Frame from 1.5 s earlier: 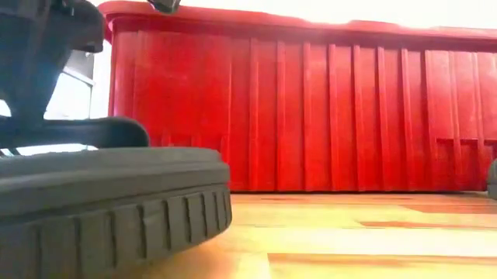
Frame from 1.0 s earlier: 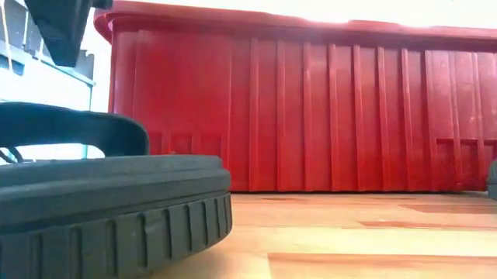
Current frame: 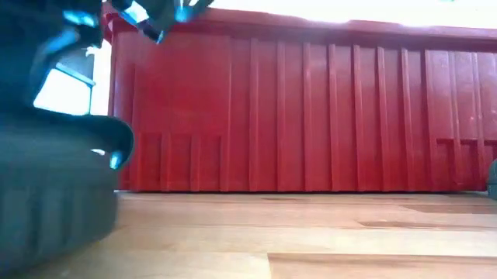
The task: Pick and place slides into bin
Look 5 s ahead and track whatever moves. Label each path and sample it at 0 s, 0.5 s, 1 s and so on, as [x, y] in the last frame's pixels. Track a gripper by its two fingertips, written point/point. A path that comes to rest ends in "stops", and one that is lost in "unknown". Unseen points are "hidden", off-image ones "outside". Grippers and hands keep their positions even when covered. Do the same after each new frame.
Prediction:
left gripper: [6, 128]/[0, 128] outside outside outside outside outside outside outside [286, 31]/[337, 29] [289, 11]/[342, 12] [292, 3]/[345, 4]

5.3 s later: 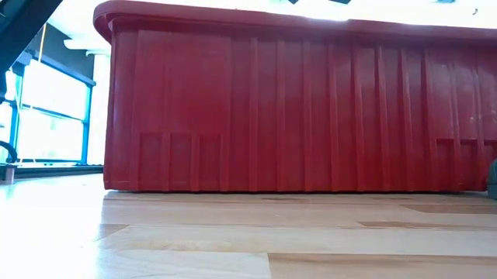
black slide sandal: [494, 179] [494, 179] [494, 179] [495, 180] [495, 180] hidden [396, 19] [363, 3] [348, 11] hidden hidden
teal slide sandal: hidden hidden hidden hidden hidden [462, 177] [452, 177] stops
right gripper: outside outside outside outside outside outside outside outside outside [330, 64]/[339, 64] [328, 77]/[337, 77]

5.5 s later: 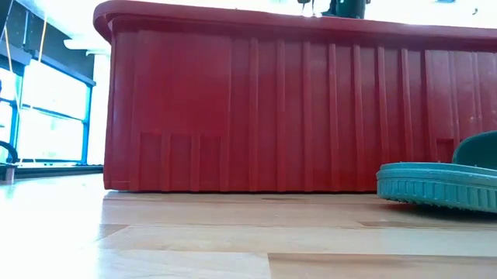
right gripper: [326, 89]/[335, 89] [319, 88]/[332, 88] [312, 87]/[329, 87] [304, 85]/[326, 85] [304, 56]/[318, 56] [299, 50]/[315, 50] [284, 50]/[313, 50] [265, 29]/[293, 30] outside outside outside

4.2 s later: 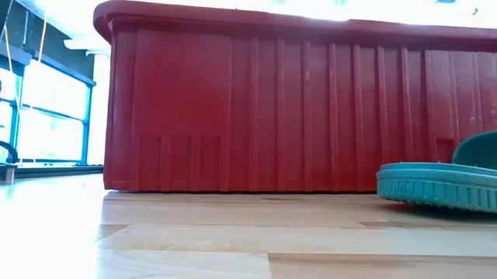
teal slide sandal: [452, 177] [452, 177] [452, 177] [452, 177] [458, 178] [464, 178] [466, 181] hidden hidden [349, 11] hidden
right gripper: outside outside outside outside outside [495, 139]/[495, 151] outside outside outside [346, 14]/[356, 14] [342, 74]/[351, 74]

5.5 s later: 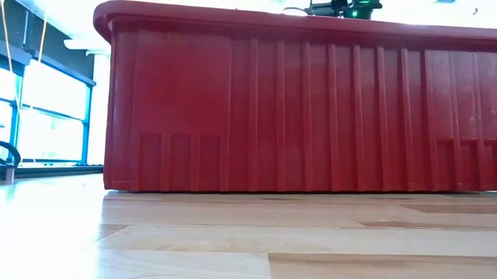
right gripper: [342, 89]/[353, 89] [330, 91]/[365, 91] outside outside outside outside outside outside outside outside outside

